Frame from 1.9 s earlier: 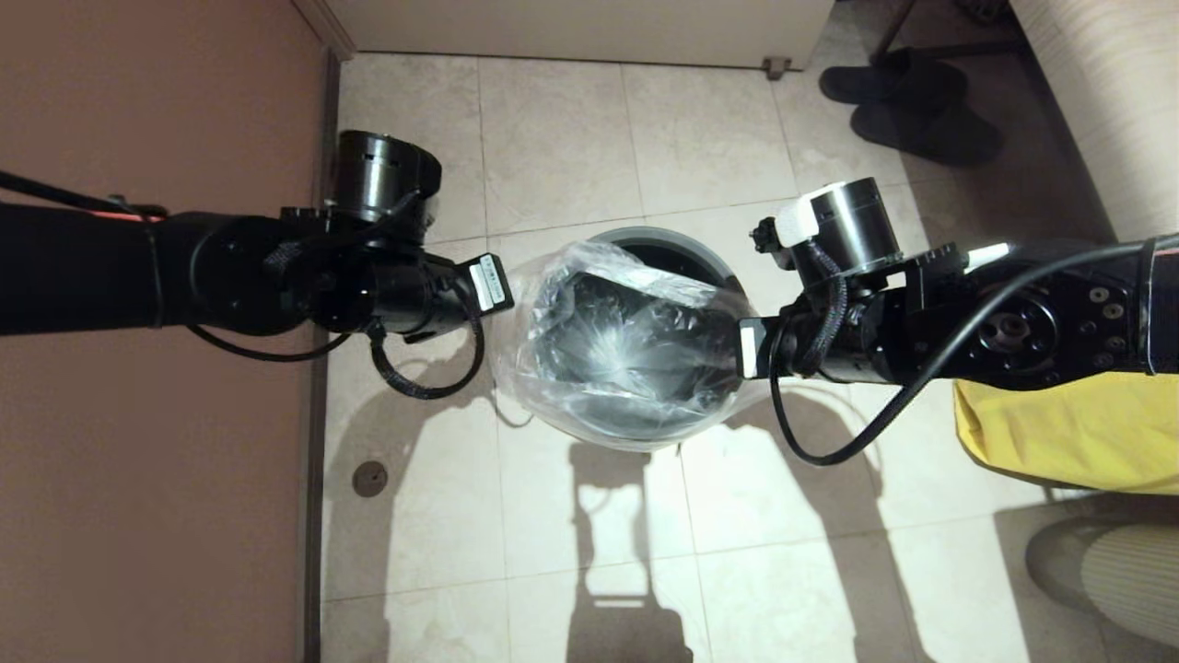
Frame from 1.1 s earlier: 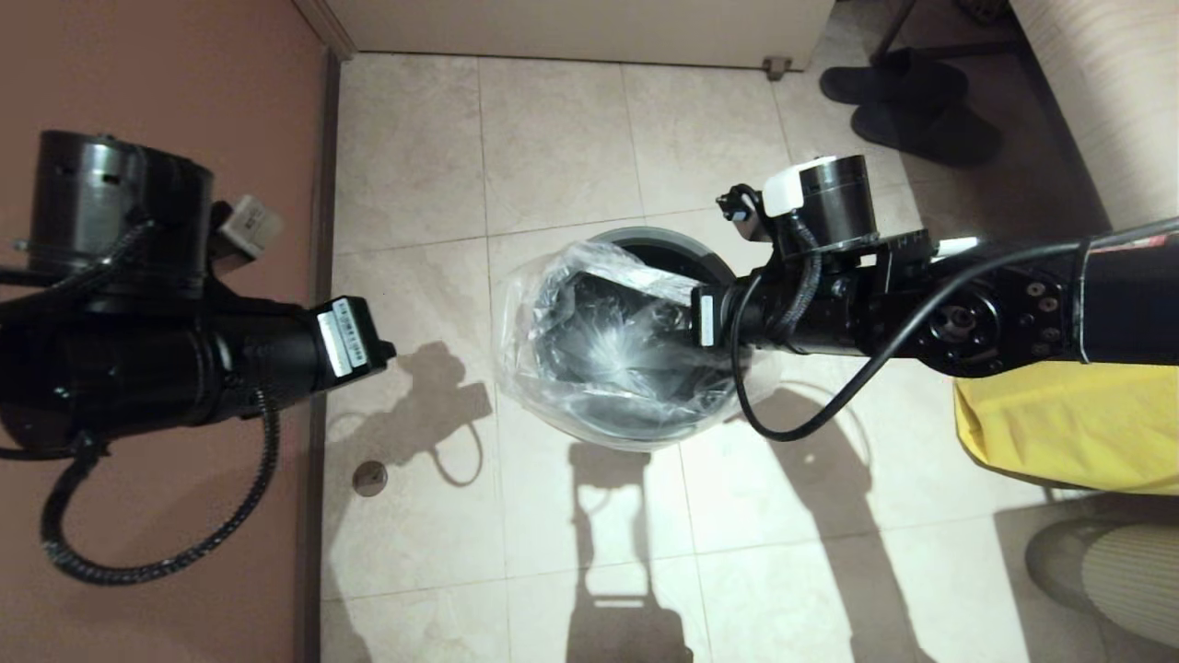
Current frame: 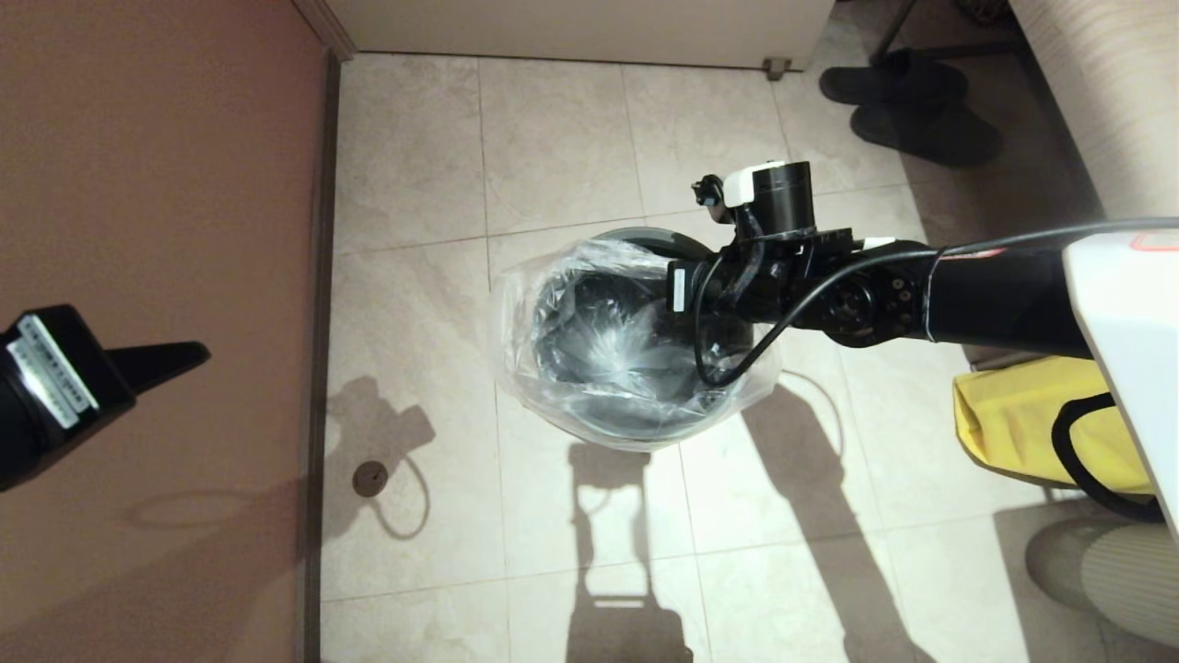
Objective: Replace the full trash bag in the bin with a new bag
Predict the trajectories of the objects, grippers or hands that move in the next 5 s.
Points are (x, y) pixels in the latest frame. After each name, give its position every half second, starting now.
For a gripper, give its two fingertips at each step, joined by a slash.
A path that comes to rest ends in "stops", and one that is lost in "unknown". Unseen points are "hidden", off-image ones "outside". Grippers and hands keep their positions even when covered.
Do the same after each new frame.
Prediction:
robot's left gripper: (195, 352)/(197, 351) (184, 351)/(186, 350) (181, 350)/(183, 349) (191, 363)/(193, 362) (198, 365)/(200, 364) (270, 370)/(271, 369) (298, 408)/(300, 408) (278, 429)/(280, 428) (226, 406)/(227, 405) (204, 431)/(205, 430) (191, 436)/(192, 436)
robot's right gripper: (678, 281)/(679, 281) (682, 262)/(684, 262) (698, 248)/(700, 248) (712, 244)/(714, 244) (718, 260)/(720, 260) (727, 260)/(728, 260) (744, 257)/(745, 257) (644, 280)/(646, 280) (633, 295)/(634, 294) (625, 334)/(626, 333) (629, 359)/(630, 358)

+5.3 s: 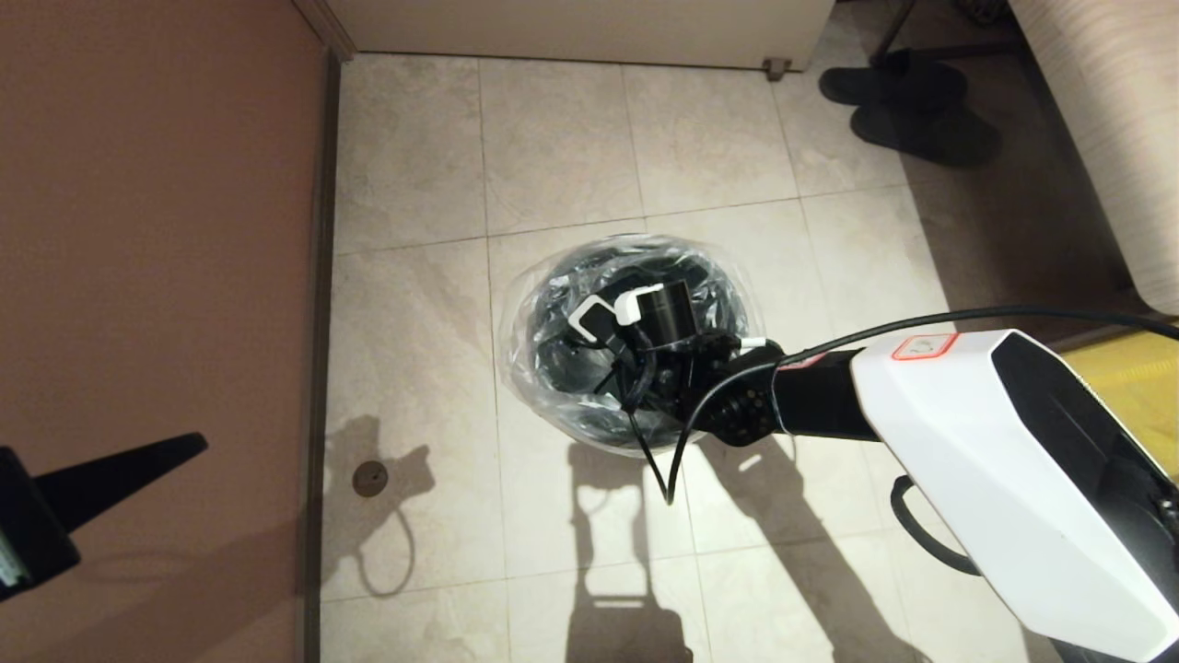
beige door: (582, 29) (582, 29) (582, 29) (582, 29) (582, 29) (583, 30) (589, 33) (596, 36) (616, 50) (636, 64) (647, 78)
robot's left gripper: (191, 441)/(193, 440) (207, 461)/(208, 461) (193, 457)/(194, 457) (169, 458)/(170, 458) (168, 461)/(169, 460) (168, 465)/(170, 464) (169, 477)/(170, 477) (176, 483)/(178, 483) (144, 468)/(145, 468) (135, 475)/(136, 475) (97, 504)/(99, 504)
robot's right gripper: (617, 361)/(618, 360) (611, 389)/(612, 388) (616, 374)/(617, 373) (612, 336)/(614, 335) (621, 263)/(623, 262) (628, 256)/(629, 255) (641, 230)/(642, 230) (631, 217)/(632, 217) (637, 272)/(639, 271) (726, 289)/(728, 288) (906, 337)/(909, 336)

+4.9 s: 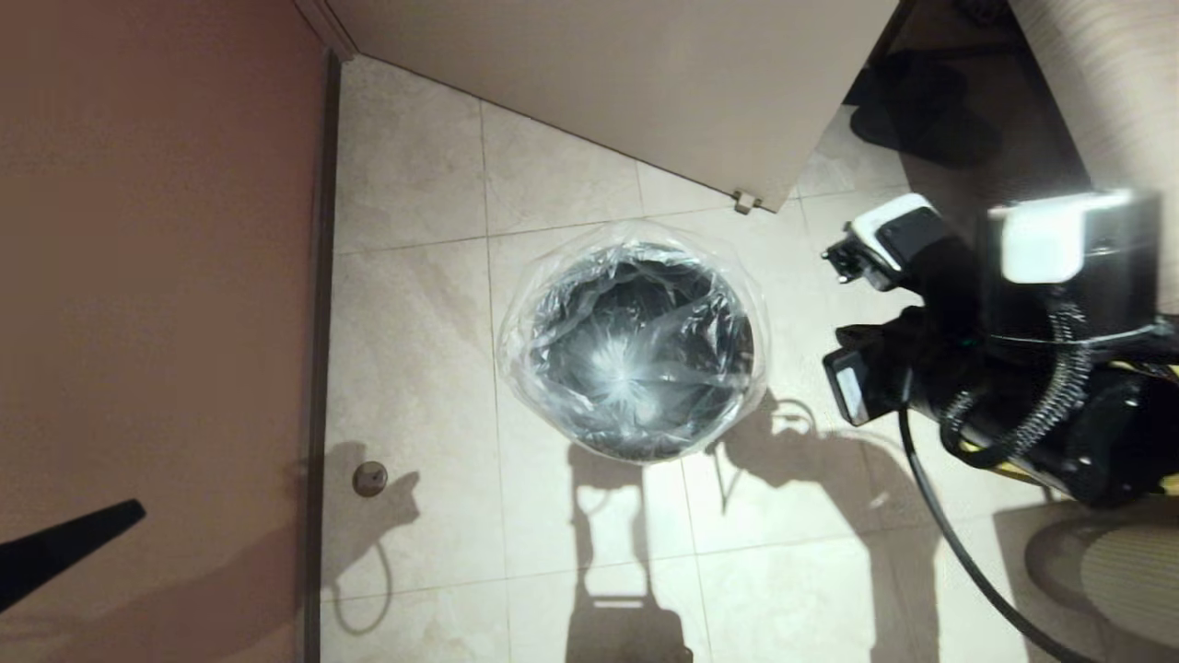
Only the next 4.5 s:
robot's left gripper: (125, 508)/(126, 508) outside outside outside outside outside outside outside stops
robot's right gripper: (846, 328)/(849, 327) (1133, 350)/(1137, 349) outside outside outside outside outside outside stops

